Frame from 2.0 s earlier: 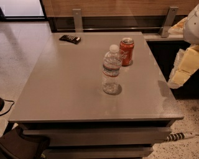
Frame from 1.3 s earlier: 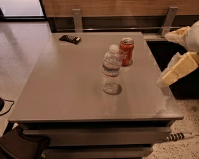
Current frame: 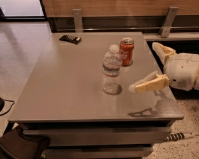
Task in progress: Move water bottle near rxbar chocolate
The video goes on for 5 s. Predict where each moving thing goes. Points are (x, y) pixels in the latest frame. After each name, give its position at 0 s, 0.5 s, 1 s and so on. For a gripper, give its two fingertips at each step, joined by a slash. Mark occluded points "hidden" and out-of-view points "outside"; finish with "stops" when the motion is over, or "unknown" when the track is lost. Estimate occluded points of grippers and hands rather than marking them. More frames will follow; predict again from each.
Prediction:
clear plastic water bottle: (112, 71) (112, 71) (112, 71) (112, 71) (112, 71) (111, 71) (111, 70) (110, 69) (109, 54) (108, 32) (106, 11)
robot gripper: (130, 89)/(154, 45) (123, 89)/(148, 48) (116, 90)/(143, 52) (108, 89)/(134, 53) (104, 88)/(129, 54) (101, 77)/(118, 59) (101, 72)/(113, 61) (101, 71)/(113, 60) (100, 55)/(111, 45) (98, 32)/(109, 24) (96, 8)/(107, 2)

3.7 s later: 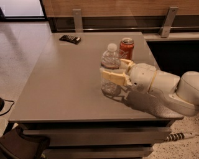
clear plastic water bottle: (110, 69) (109, 47) (107, 25) (104, 8) (94, 1) (90, 2) (86, 6) (84, 11) (83, 14) (86, 13) (88, 12)
robot gripper: (101, 71)/(113, 60) (99, 47)/(111, 38) (97, 24)/(108, 17) (94, 5)/(105, 1) (85, 0)/(96, 0) (81, 0)/(91, 0) (79, 3)/(88, 2) (77, 8)/(86, 5) (77, 11)/(86, 7) (79, 10)/(88, 7) (81, 9)/(90, 6)

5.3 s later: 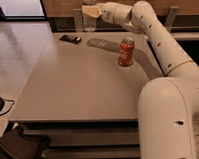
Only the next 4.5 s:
clear plastic water bottle: (90, 12) (90, 12) (90, 12) (90, 17) (89, 21) (89, 23) (89, 25) stops
robot gripper: (83, 9)/(91, 6) (83, 9)/(92, 6) (84, 9)/(92, 6) (83, 15)/(91, 11) (82, 20)/(91, 16) (83, 22)/(91, 18) (83, 24)/(91, 19) stops

